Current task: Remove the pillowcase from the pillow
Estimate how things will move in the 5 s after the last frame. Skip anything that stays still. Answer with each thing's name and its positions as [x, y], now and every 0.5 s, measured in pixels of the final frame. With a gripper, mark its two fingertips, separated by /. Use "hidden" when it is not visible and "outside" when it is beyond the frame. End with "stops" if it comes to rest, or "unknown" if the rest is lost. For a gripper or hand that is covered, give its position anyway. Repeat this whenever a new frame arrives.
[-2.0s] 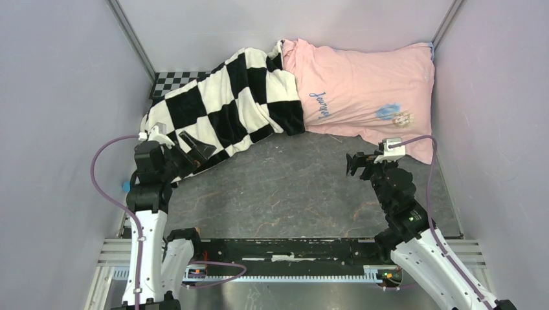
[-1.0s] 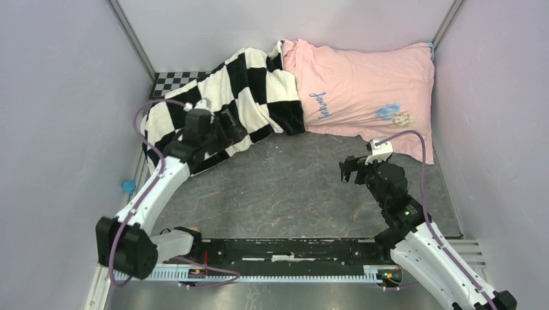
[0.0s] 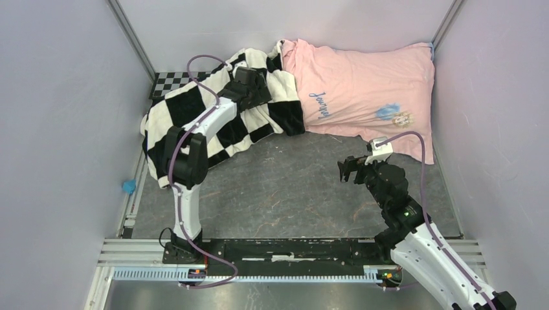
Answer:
black-and-white checkered pillowcase: [223, 110] [220, 114] [215, 140] [214, 158] [215, 160] [215, 162] [216, 164] [217, 165] [219, 166] [222, 167] [223, 169]
robot's left gripper: [249, 105]/[269, 97] [258, 109]/[258, 109] [243, 147]/[243, 147] [242, 170]/[243, 170] [244, 170]/[246, 170] [237, 166]/[250, 162] [240, 163]/[258, 162] [237, 162]/[248, 161] [221, 159]/[221, 158] [238, 166]/[238, 166] [235, 164]/[235, 164]
robot's right gripper: [338, 161]/[363, 156] [336, 162]/[360, 157] [330, 161]/[354, 159] [314, 175]/[333, 172] [279, 184]/[293, 181] [266, 187]/[268, 186] [283, 187]/[283, 187] [291, 185]/[291, 185] [331, 170]/[331, 170] [315, 171]/[336, 164] [296, 157]/[320, 147]

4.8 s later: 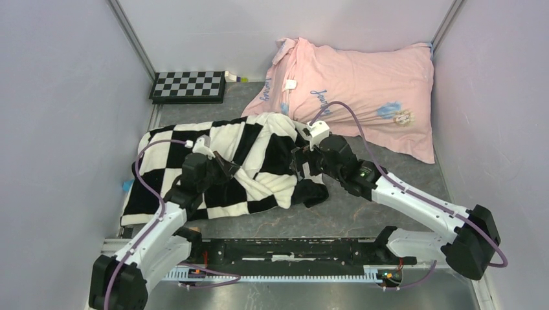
robot's left gripper: [238, 166]/[238, 166] [231, 171]/[231, 171] [231, 172]/[231, 172] [232, 172]/[232, 172] [230, 173]/[230, 173] [239, 162]/[259, 161] [265, 164]/[289, 169] [271, 166]/[294, 170] [273, 168]/[273, 168] [267, 156]/[267, 156] [270, 150]/[270, 150]
robot's right gripper: [292, 164]/[314, 152] [292, 147]/[317, 141] [264, 149]/[288, 143] [282, 164]/[305, 158] [304, 169]/[307, 168] [297, 171]/[297, 171] [300, 175]/[300, 175] [303, 175]/[303, 175] [304, 175]/[304, 175] [286, 188]/[287, 188] [279, 206]/[291, 187]

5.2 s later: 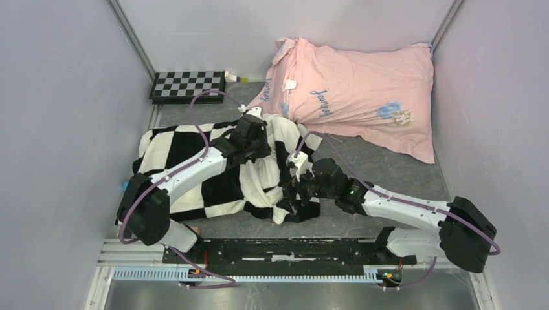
black-and-white checkered pillowcase: [221, 171] [218, 168] [218, 163] [220, 158] [220, 157] [219, 163] [222, 179] [223, 183] [226, 184] [229, 188] [232, 188]
white pillow with yellow band: [221, 171] [219, 168] [219, 163] [221, 158] [222, 157] [223, 163] [226, 178] [228, 182] [233, 183] [241, 186] [244, 186]
robot's left gripper: [270, 149]/[270, 149] [264, 146]/[264, 146] [252, 139]/[252, 139] [241, 139]/[241, 139] [232, 138]/[232, 138] [245, 143]/[245, 143] [267, 164]/[267, 164] [271, 168]/[271, 168] [283, 185]/[283, 185] [290, 190]/[290, 190] [291, 179]/[291, 179]
robot's right gripper: [277, 204]/[289, 186] [288, 208]/[294, 201] [288, 197]/[288, 197] [301, 183]/[301, 183] [311, 174]/[311, 174] [315, 178]/[325, 174] [295, 168]/[311, 154] [289, 165]/[300, 158] [311, 151]/[315, 150] [313, 157]/[317, 156] [314, 142]/[330, 138]

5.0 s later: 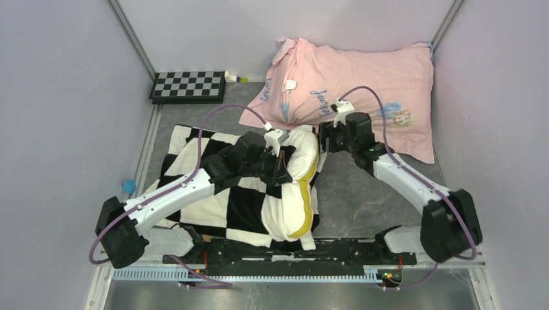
black-and-white checkered pillowcase: [232, 188] [233, 185] [233, 187] [236, 184] [249, 180] [285, 177] [280, 176] [280, 176] [281, 175] [281, 173] [276, 159]
white pillow with yellow band: [244, 186] [244, 182] [244, 185] [251, 181] [266, 175] [300, 172] [297, 171] [297, 171] [297, 170] [297, 168] [295, 153]
robot's left gripper: [291, 179]/[291, 179] [290, 168]/[291, 169] [273, 164]/[291, 169] [274, 171]/[284, 174] [251, 168]/[255, 166] [225, 171]/[229, 168] [220, 177]/[238, 165] [208, 193]/[217, 173] [217, 187]/[223, 170] [227, 173]/[227, 173] [197, 145]/[197, 145]
robot's right gripper: [314, 142]/[330, 138] [306, 170]/[321, 161] [294, 193]/[305, 185] [301, 188]/[302, 188] [327, 168]/[328, 167] [374, 161]/[375, 161] [361, 159]/[362, 159] [360, 159]/[361, 158] [358, 158]/[358, 158] [354, 157]/[354, 157] [353, 133]/[354, 133]

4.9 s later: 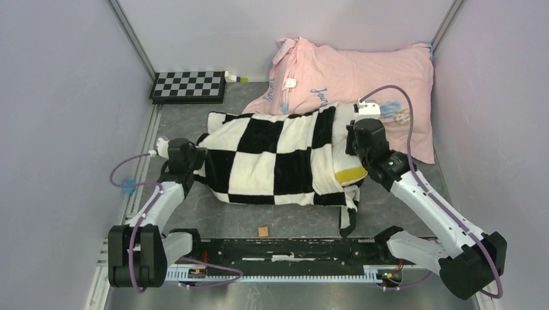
black-and-white checkered pillowcase: [276, 159] [271, 152] [268, 159] [262, 163] [262, 169] [262, 170] [252, 170] [241, 170] [233, 170] [231, 170] [228, 170]
white pillow with yellow band: [293, 154] [304, 146] [321, 149] [328, 153] [333, 163] [328, 164] [317, 164] [305, 164] [297, 164] stops
robot's left gripper: [204, 149]/[204, 149] [178, 142]/[178, 142] [172, 144]/[172, 144] [160, 141]/[160, 141] [166, 136]/[171, 119] [225, 141]/[243, 130] [249, 157]/[268, 151] [244, 158]/[266, 154] [269, 156]/[293, 161] [285, 158]/[309, 165] [258, 158]/[279, 162]
robot's right gripper: [351, 137]/[352, 137] [375, 131]/[376, 131] [396, 136]/[397, 137] [404, 140]/[405, 140] [385, 126]/[409, 139] [355, 145]/[377, 150] [328, 170]/[348, 172] [305, 171]/[325, 167] [310, 172]/[329, 164] [314, 180]/[331, 175] [319, 178]/[337, 176]

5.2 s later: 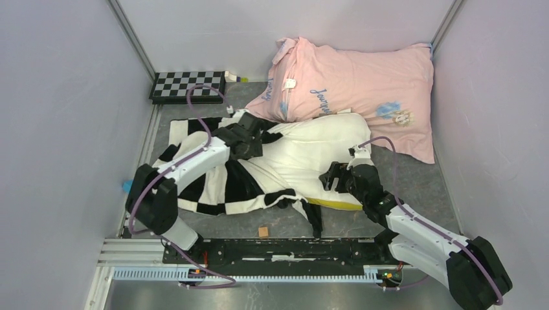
robot's left gripper: [234, 154]/[255, 152] [230, 164]/[248, 159] [237, 168]/[253, 163] [238, 169]/[253, 165] [237, 170]/[252, 166] [237, 170]/[252, 167] [238, 170]/[252, 166] [239, 170]/[254, 167] [239, 170]/[254, 167] [244, 167]/[263, 165] [248, 163]/[270, 165]
robot's right gripper: [322, 176]/[340, 176] [325, 174]/[346, 172] [306, 168]/[326, 161] [310, 187]/[329, 174] [319, 189]/[339, 186] [327, 181]/[342, 191] [322, 179]/[335, 185] [307, 197]/[328, 185] [313, 195]/[321, 189] [309, 185]/[309, 185] [295, 160]/[295, 160]

